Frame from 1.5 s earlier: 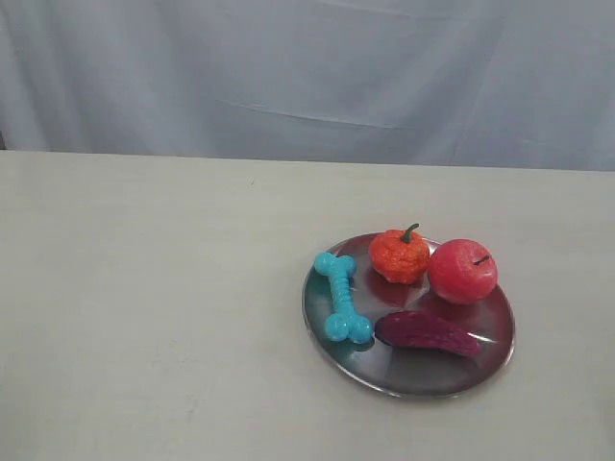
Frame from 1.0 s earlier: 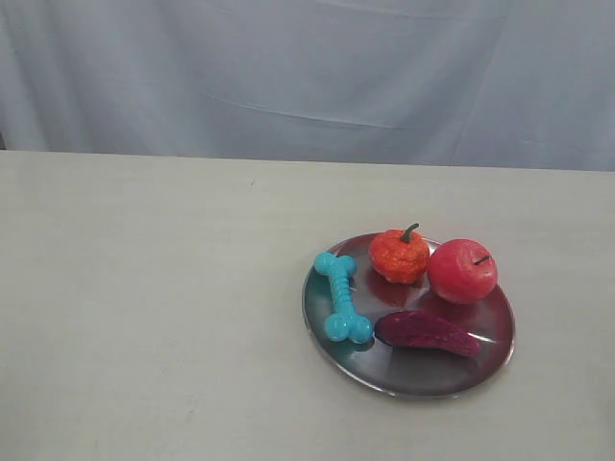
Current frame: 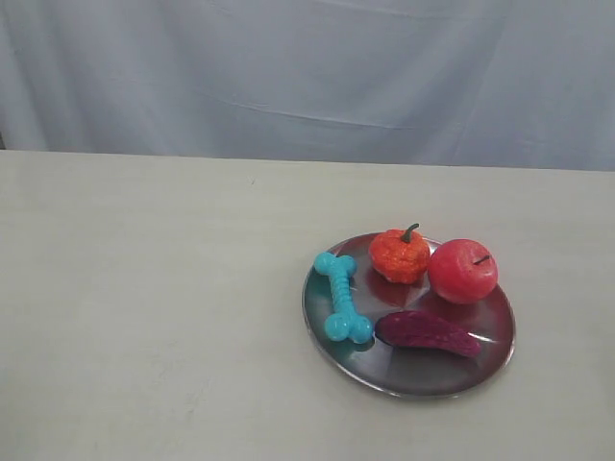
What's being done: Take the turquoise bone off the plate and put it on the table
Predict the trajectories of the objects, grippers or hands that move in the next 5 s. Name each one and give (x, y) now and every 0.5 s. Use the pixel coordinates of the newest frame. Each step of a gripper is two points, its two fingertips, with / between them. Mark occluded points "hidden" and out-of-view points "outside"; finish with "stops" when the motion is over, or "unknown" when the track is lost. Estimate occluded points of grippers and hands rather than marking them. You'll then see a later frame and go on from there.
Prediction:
turquoise toy bone: (342, 298) (342, 298) (342, 298) (342, 298) (342, 298) (342, 298) (342, 298) (342, 298) (343, 297) (349, 276) (402, 193)
red apple: (462, 271) (462, 271) (462, 271) (462, 271) (462, 271) (462, 271) (462, 271) (462, 271) (465, 271) (473, 274) (471, 281)
purple sweet potato: (427, 332) (427, 332) (427, 332) (427, 332) (427, 332) (427, 332) (427, 332) (427, 332) (429, 331) (436, 324) (434, 321)
robot's right gripper: outside outside (469, 277)/(469, 277) (360, 234)/(360, 234) (326, 278)/(326, 278) (326, 283)/(340, 281) (316, 284)/(356, 275) (325, 293)/(362, 281) (326, 301)/(363, 291) (334, 290)/(356, 284) (353, 185)/(381, 181)

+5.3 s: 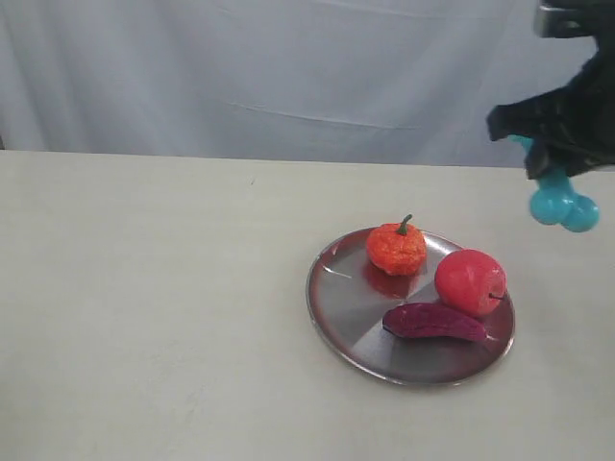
turquoise toy bone: (548, 177) (588, 279) (557, 294) (553, 301) (550, 306) stops
robot's right gripper: (522, 168)/(556, 167) (577, 271)/(607, 271) (546, 294)/(572, 292) (541, 306)/(566, 304) (532, 306)/(573, 302) (535, 280)/(582, 280) outside outside outside stops

